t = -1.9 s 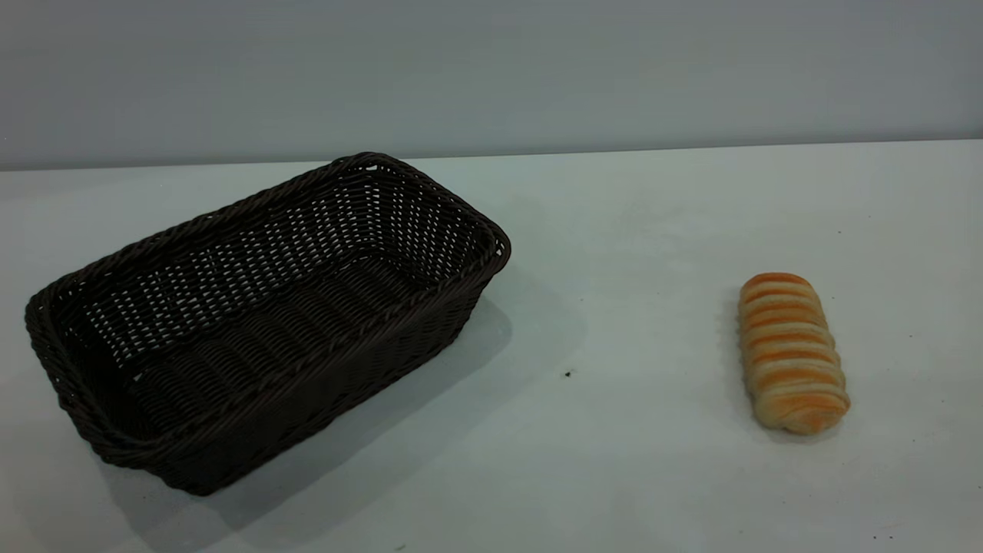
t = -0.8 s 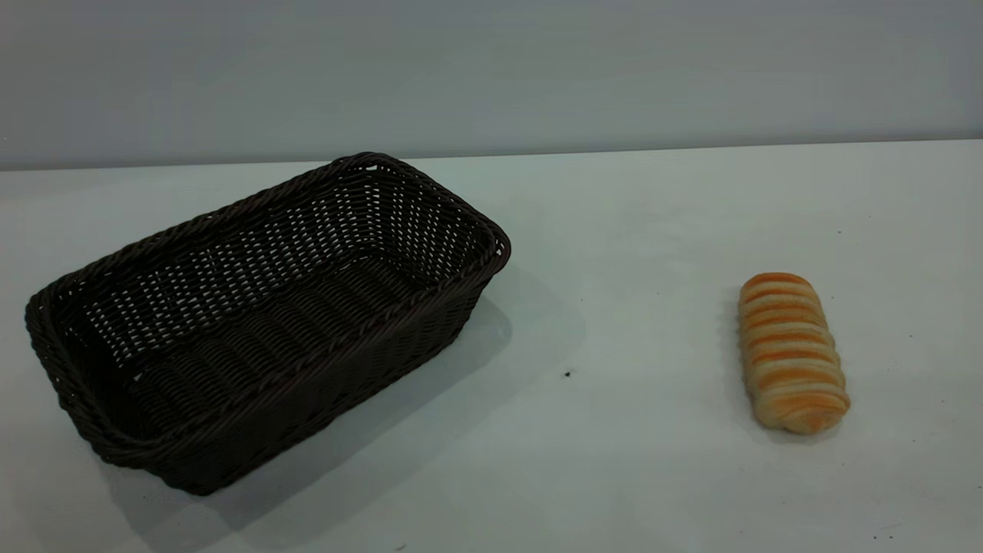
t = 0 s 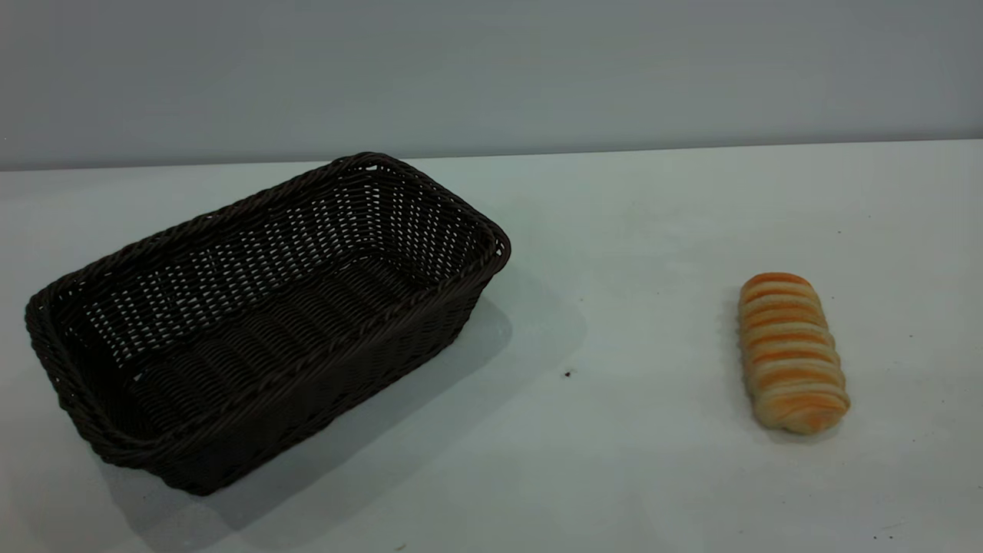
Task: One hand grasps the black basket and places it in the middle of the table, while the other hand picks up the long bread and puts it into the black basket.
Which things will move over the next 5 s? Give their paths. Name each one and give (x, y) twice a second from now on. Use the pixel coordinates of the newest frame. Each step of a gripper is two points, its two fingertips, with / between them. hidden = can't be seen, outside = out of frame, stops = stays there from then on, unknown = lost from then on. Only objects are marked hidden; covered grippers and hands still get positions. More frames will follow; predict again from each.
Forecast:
black wicker basket: (269, 320) (269, 320) (269, 320) (269, 320) (269, 320) (277, 324) (308, 328) (324, 288) (422, 304) (428, 307) (441, 307)
robot's left gripper: outside outside outside outside outside/(74, 345) (84, 438)/(153, 403) (115, 380)/(150, 362) (170, 261)/(202, 250) (274, 300)/(301, 289) (276, 308)/(309, 293) (244, 215)/(297, 193)

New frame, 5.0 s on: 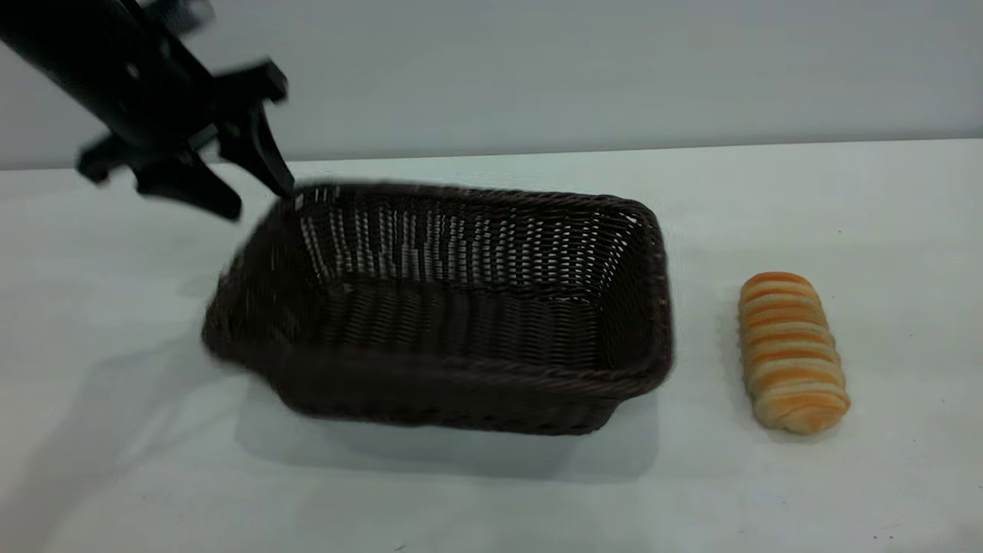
long striped bread: (793, 353) (793, 353) (793, 353) (795, 346) (776, 164) (543, 166) (555, 320) (540, 325) (528, 329) stops
robot's left gripper: (244, 215)/(297, 193) (151, 97)/(212, 87) (127, 103)/(190, 92) (125, 108)/(188, 97) (124, 113)/(186, 102) (119, 123)/(182, 113) (83, 118)/(143, 113) outside/(9, 25) outside outside outside
robot's right gripper: outside (941, 144)/outside (772, 262)/(822, 263) (800, 364)/(834, 360) (790, 167)/(794, 166) (545, 152)/(555, 152) (553, 156)/(593, 152) (853, 202)/(893, 195) outside outside outside

